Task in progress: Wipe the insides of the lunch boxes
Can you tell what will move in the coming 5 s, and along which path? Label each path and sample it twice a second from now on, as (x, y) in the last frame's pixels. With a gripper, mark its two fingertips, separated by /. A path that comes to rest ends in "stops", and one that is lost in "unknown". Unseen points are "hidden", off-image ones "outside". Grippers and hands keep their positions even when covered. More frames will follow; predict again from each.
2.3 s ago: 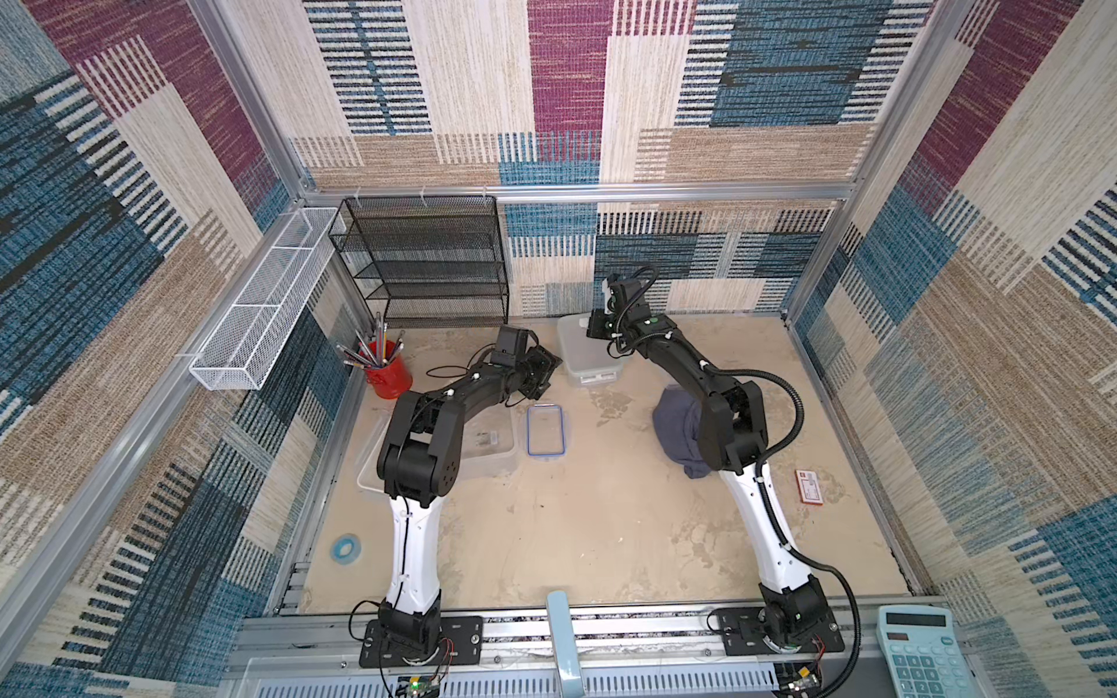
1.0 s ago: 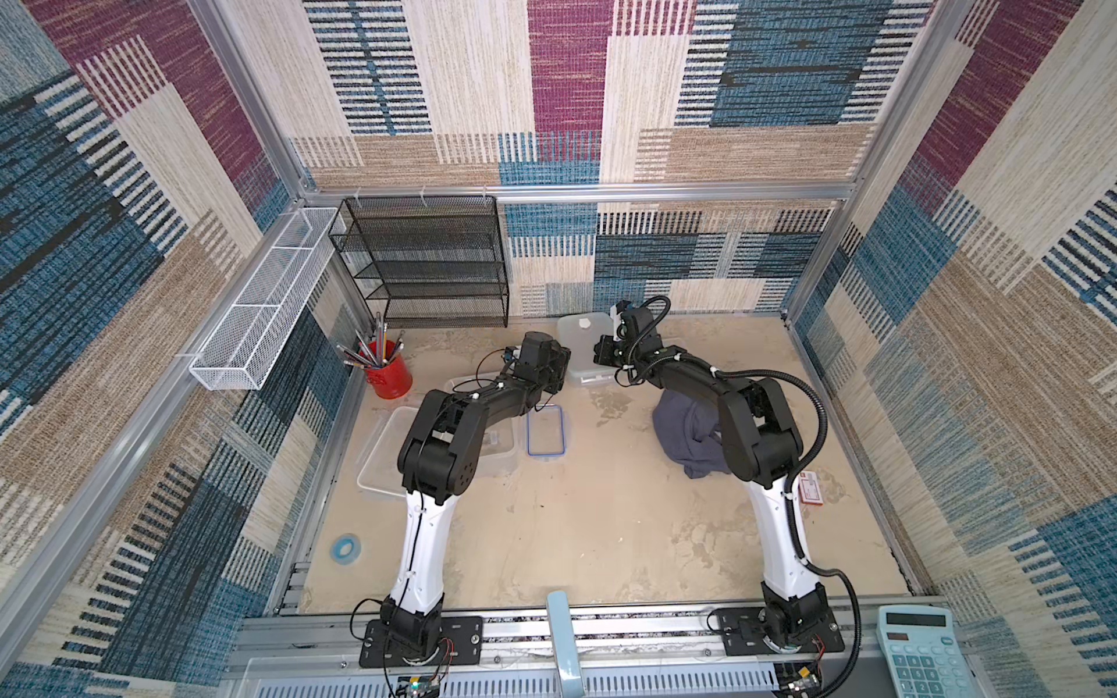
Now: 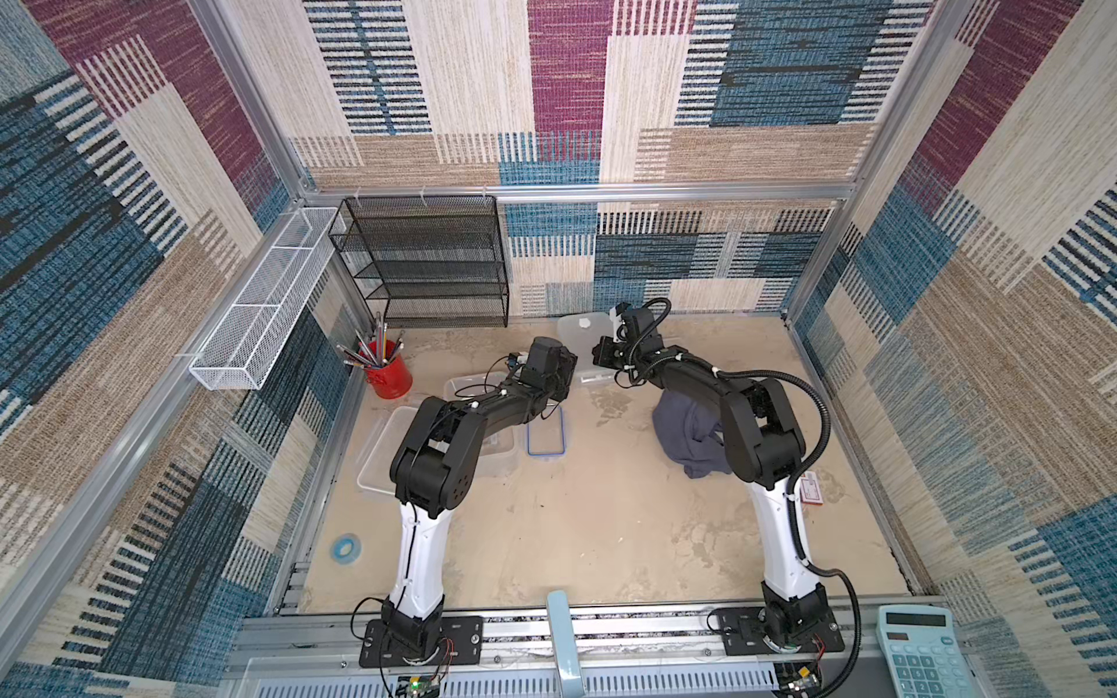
robot's left gripper: (567, 376)/(572, 354) (568, 375)/(572, 354) (567, 367)/(569, 352) (566, 363)/(567, 353) (557, 352)/(560, 339) (556, 347)/(564, 331) (553, 345)/(569, 326) (560, 352)/(573, 331) (567, 344)/(574, 330) (567, 340)/(569, 336) (571, 330)/(572, 329)
robot's right gripper: (594, 353)/(595, 353) (594, 353)/(595, 353) (594, 353)/(595, 354) (595, 353)/(595, 353) (596, 341)/(596, 342) (616, 323)/(622, 326) (616, 341)/(626, 346) (617, 330)/(627, 335) stops

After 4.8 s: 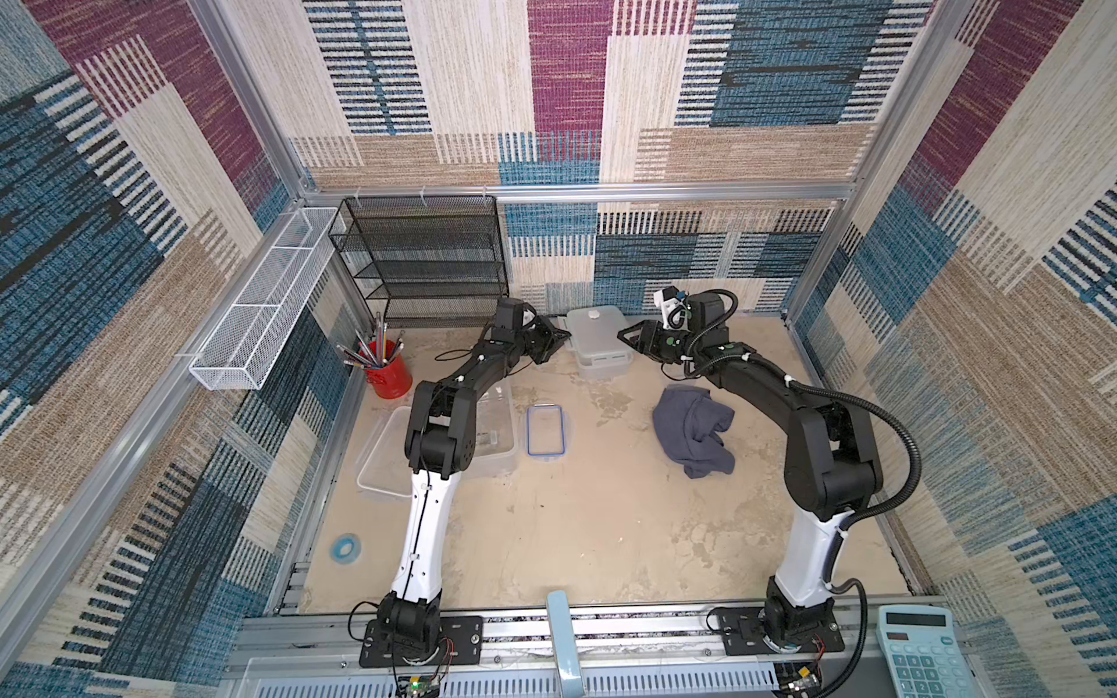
medium clear lunch box: (599, 351) (593, 353) (577, 354) (571, 354) stops
translucent green-rimmed lid: (599, 333) (600, 327) (617, 318) (646, 321) (645, 344) (652, 356) (652, 354) (648, 352) (645, 349) (648, 355) (659, 360)
small clear container: (674, 359) (674, 359) (674, 359) (674, 359) (674, 359) (676, 359) (678, 359) (678, 359) (679, 359) (691, 359) (698, 359)
robot's left gripper: (569, 335)/(569, 333) (583, 317)/(583, 315) (612, 292)/(612, 291) (646, 304)/(647, 302) (643, 327)/(645, 327) (656, 333)/(657, 332) (667, 343)/(668, 342) (661, 340)/(662, 339) (653, 344)/(654, 343) (668, 364)/(676, 358) (669, 365)/(682, 351)
robot's right gripper: (619, 334)/(630, 339) (624, 328)/(635, 333) (637, 320)/(648, 326) (670, 314)/(684, 319) (702, 325)/(717, 328) (715, 324)/(733, 326) (724, 331)/(743, 334) stops

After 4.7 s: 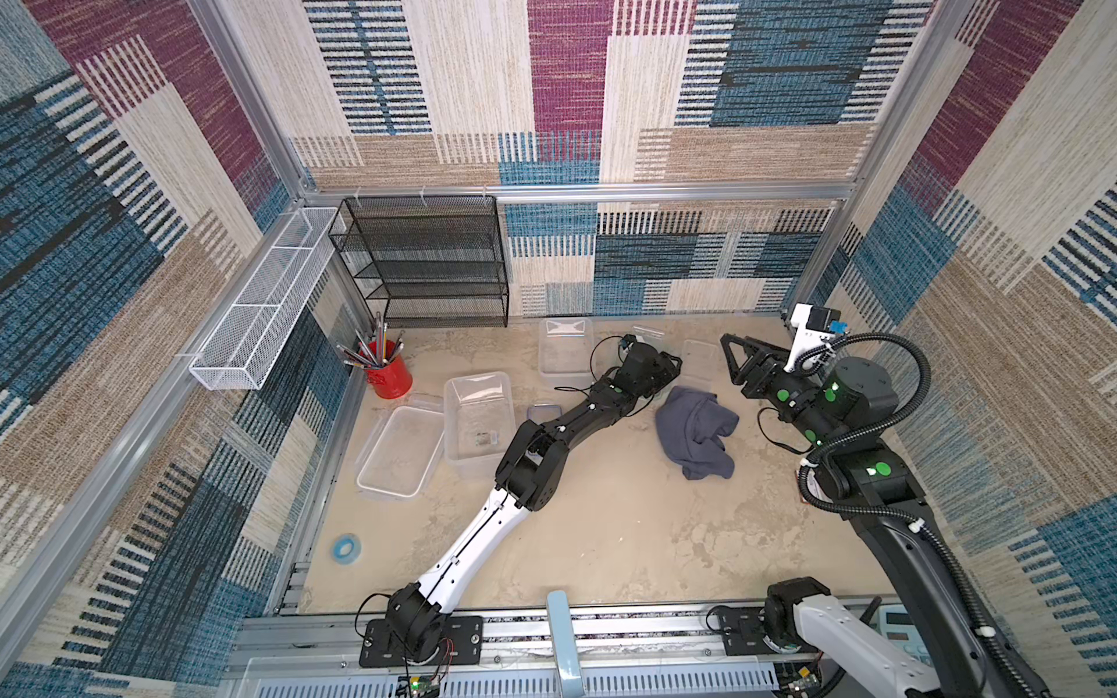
medium clear lunch box: (565, 351) (565, 351) (565, 351) (565, 351) (565, 351) (565, 351) (565, 351) (575, 353) (586, 379) (598, 421) (605, 458)
translucent green-rimmed lid: (649, 358) (665, 361) (675, 365) (663, 371) stops
dark blue-grey cloth: (696, 431) (696, 431) (698, 433) (700, 433) (696, 435) (698, 440) (717, 447) (717, 409) (689, 394) (641, 393) (620, 424)
small clear container: (696, 359) (700, 359) (716, 359) stops
robot's left gripper: (667, 370)/(680, 359) (670, 353)/(683, 338) (668, 347)/(681, 333) (653, 339)/(667, 326) (561, 333)/(580, 323) (537, 357)/(557, 349) (538, 361)/(555, 355) (551, 365)/(553, 365) (563, 382)/(565, 382) (567, 427)/(569, 427) (572, 476)/(574, 476)
robot's right gripper: (724, 336)/(744, 339) (726, 337)/(745, 339) (722, 342)/(742, 345) (713, 352)/(734, 357) (680, 420)/(721, 430) (681, 441)/(703, 444) (709, 438)/(712, 439) (716, 400)/(720, 401) (670, 356)/(672, 357) (620, 362)/(623, 362) (608, 420)/(610, 420)

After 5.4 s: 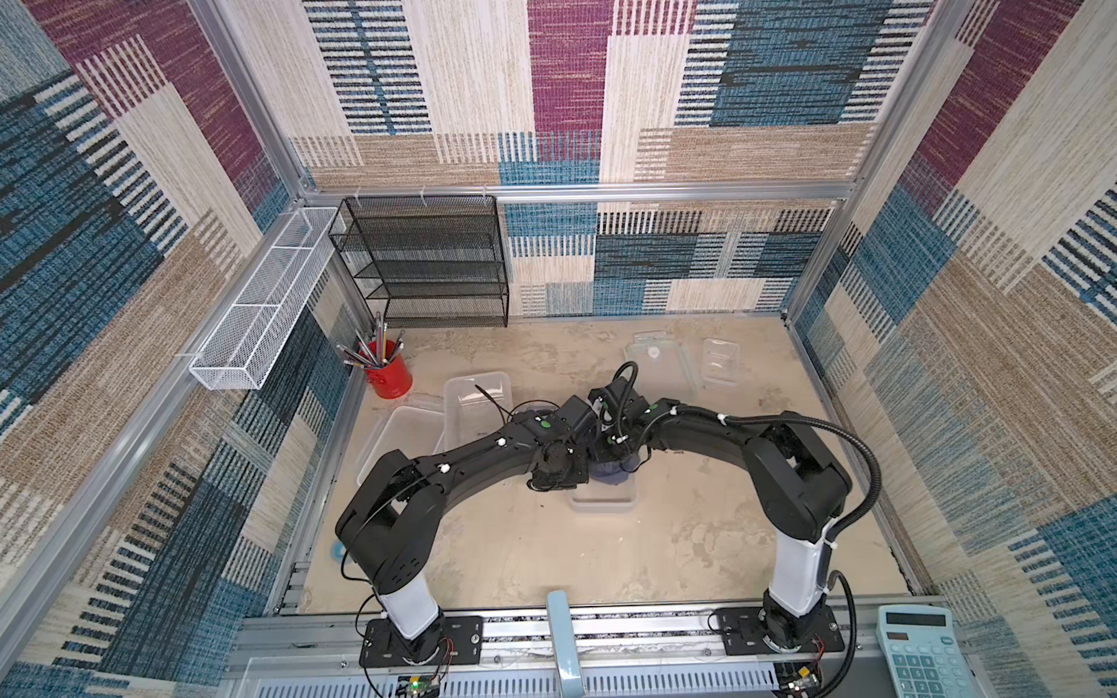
dark blue-grey cloth: (611, 452) (603, 467) (606, 468) (606, 438) (596, 445) (600, 479) (616, 471) (615, 450) (603, 460) (605, 446) (614, 416)
robot's right gripper: (589, 454)/(591, 453) (578, 490)/(581, 489) (604, 483)/(606, 482) (605, 430)/(608, 430) (567, 440)/(570, 440) (576, 501)/(579, 501) (609, 484)/(612, 483) (623, 441)/(626, 441) (585, 436)/(587, 436) (582, 490)/(584, 490) (609, 452)/(612, 451)

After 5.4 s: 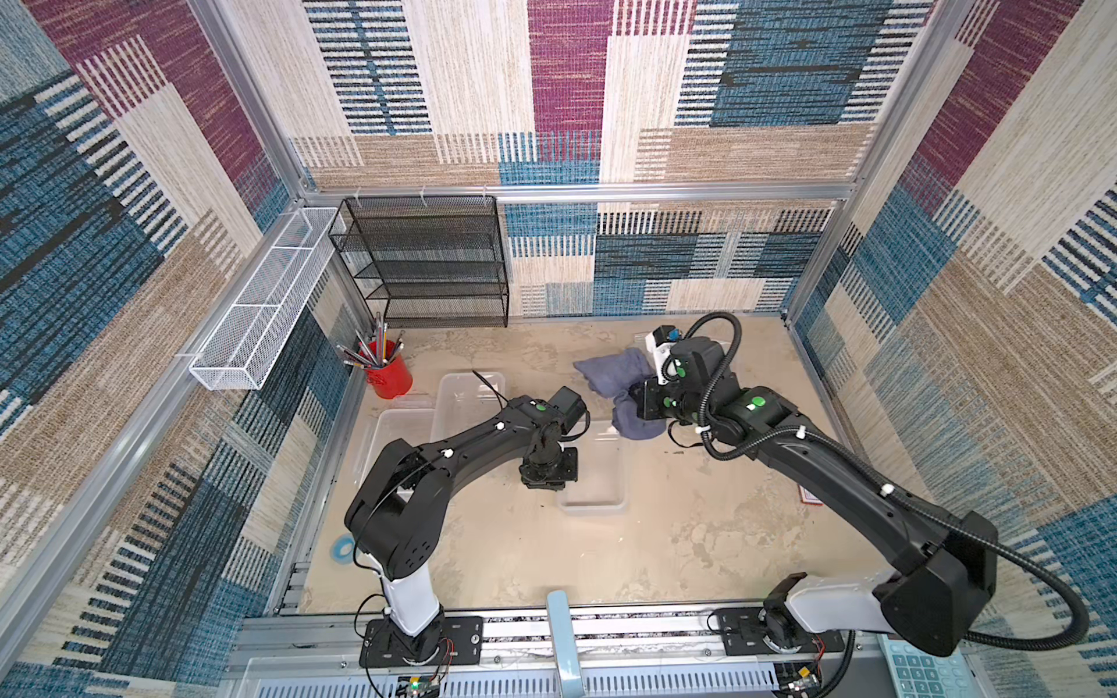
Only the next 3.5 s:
dark blue-grey cloth: (623, 389) (670, 445) (677, 482) stops
robot's left gripper: (559, 487)/(561, 487) (562, 480)/(564, 480) (550, 468)/(584, 464) (468, 404)/(516, 398) (413, 417)/(458, 411) (405, 429)/(449, 422) (413, 414)/(456, 409) (412, 414)/(455, 410)
robot's right gripper: (630, 390)/(634, 390) (669, 441)/(690, 441) (664, 426)/(711, 425) (710, 382)/(761, 382) (713, 405)/(759, 406) stops

